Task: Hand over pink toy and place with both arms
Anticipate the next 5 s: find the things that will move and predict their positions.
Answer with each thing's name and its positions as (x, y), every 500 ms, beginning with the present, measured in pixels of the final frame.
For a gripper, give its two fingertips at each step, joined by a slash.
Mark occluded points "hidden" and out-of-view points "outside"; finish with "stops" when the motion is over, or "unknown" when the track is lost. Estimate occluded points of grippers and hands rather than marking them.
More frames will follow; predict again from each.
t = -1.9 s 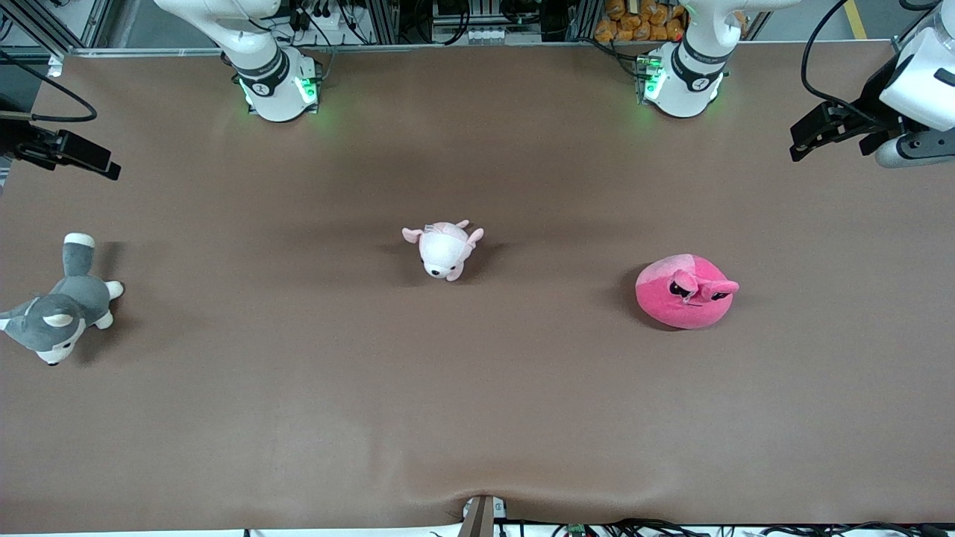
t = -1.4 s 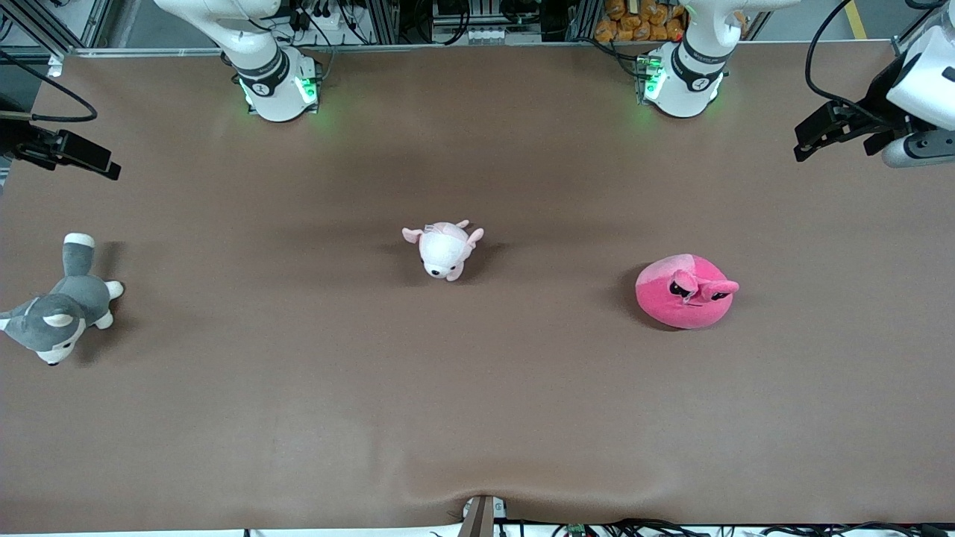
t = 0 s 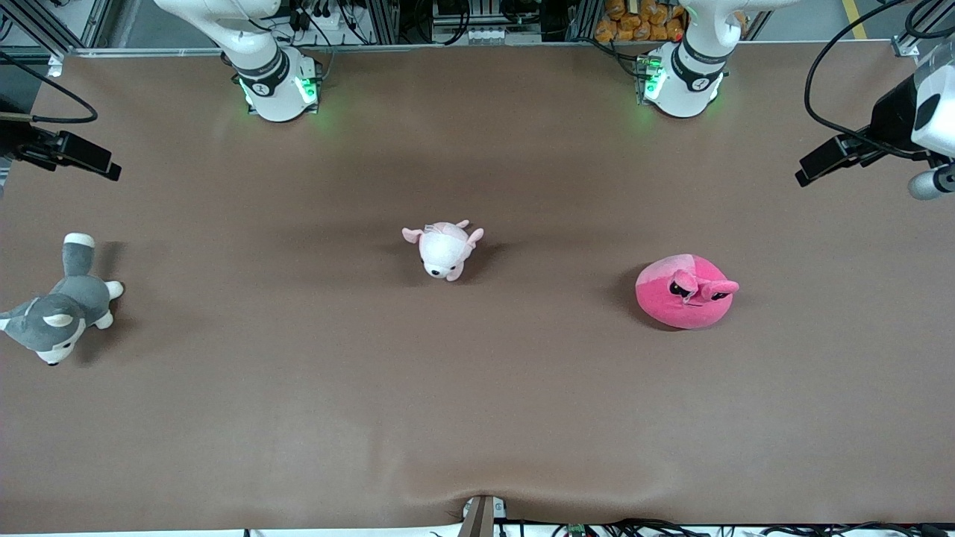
robot's left gripper: (805, 182)/(862, 161) (810, 189)/(858, 158) (774, 197)/(819, 162) (810, 212)/(857, 173) (815, 219)/(859, 178) (828, 236)/(855, 190) (801, 256)/(809, 205) (774, 272)/(773, 222) (747, 293)/(741, 245) (726, 303)/(721, 258) (718, 300)/(714, 267)

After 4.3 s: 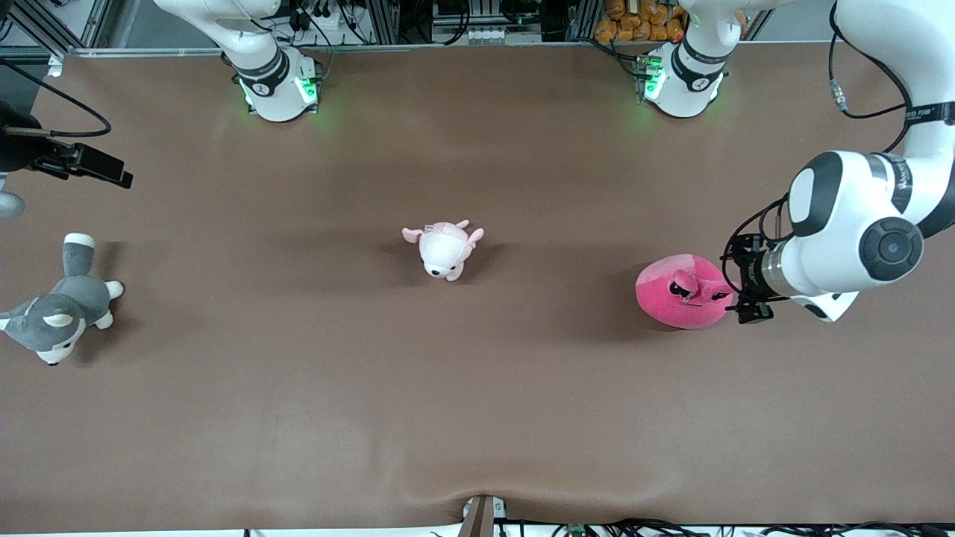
pink plush toy: (685, 291) (684, 296) (684, 301) (677, 304) (651, 300) (614, 288) (559, 262) (506, 240) (464, 229) (440, 219) (429, 212)
robot's left gripper: (731, 300)/(726, 254) (720, 305)/(716, 262) (715, 291)/(713, 278) (706, 294)/(705, 288) (693, 283)/(691, 277) (644, 268)/(642, 262) (576, 235)/(575, 229) (509, 211)/(507, 205) (468, 199)/(465, 193) (439, 183)/(437, 177) (433, 184)/(431, 178)
robot's right gripper: (71, 174)/(129, 182) (71, 174)/(128, 182) (72, 174)/(129, 182) (72, 174)/(129, 182) (76, 183)/(132, 191) (105, 224)/(157, 232) (155, 246)/(202, 252) (237, 246)/(273, 262) (313, 217)/(345, 243) (350, 200)/(379, 236) (379, 177)/(409, 217)

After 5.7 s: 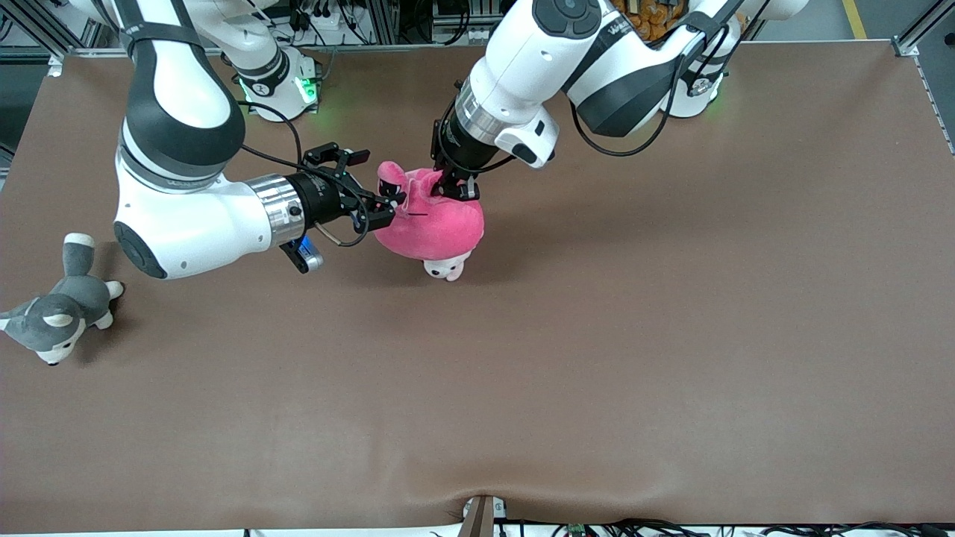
pink plush toy: (428, 215) (436, 219) (445, 223) (423, 232) (394, 241) (349, 247) (296, 247) (264, 241) (251, 244) (248, 252) (249, 258)
robot's left gripper: (435, 188)/(433, 182) (439, 192)/(437, 186) (445, 198)/(443, 192) (446, 198)/(443, 192) (459, 211)/(450, 190) (541, 233)/(530, 179) (619, 243)/(639, 193) (708, 241)/(748, 205) (736, 233)/(786, 206) (738, 231)/(791, 208) (752, 230)/(810, 213)
robot's right gripper: (370, 155)/(404, 194) (372, 159)/(406, 193) (401, 171)/(417, 187) (418, 177)/(420, 180) (409, 188)/(410, 190) (331, 208)/(333, 211) (270, 209)/(272, 211) (229, 205)/(231, 205) (208, 211)/(210, 211) (210, 225)/(212, 225) (209, 232)/(211, 232)

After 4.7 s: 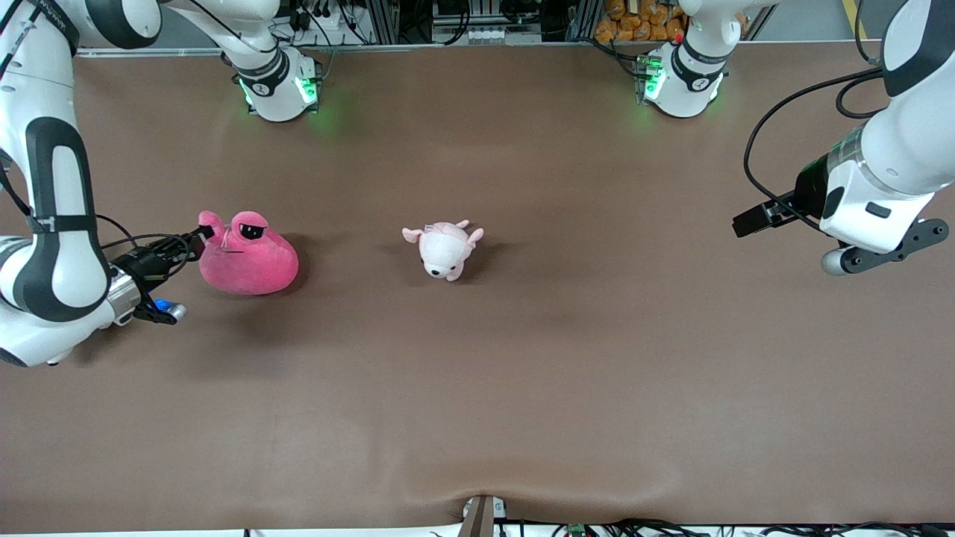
pink plush toy: (248, 255) (249, 259) (246, 267) (243, 275) stops
robot's left gripper: (742, 231)/(796, 209) (773, 226)/(834, 211) (801, 190)/(862, 177) (799, 183)/(860, 170) stops
robot's right gripper: (208, 228)/(210, 228) (205, 235)/(214, 235) (178, 252)/(208, 251) (125, 279)/(171, 274) (117, 260)/(168, 252) (91, 229)/(147, 225) (84, 197)/(140, 196) (78, 184)/(133, 183) stops

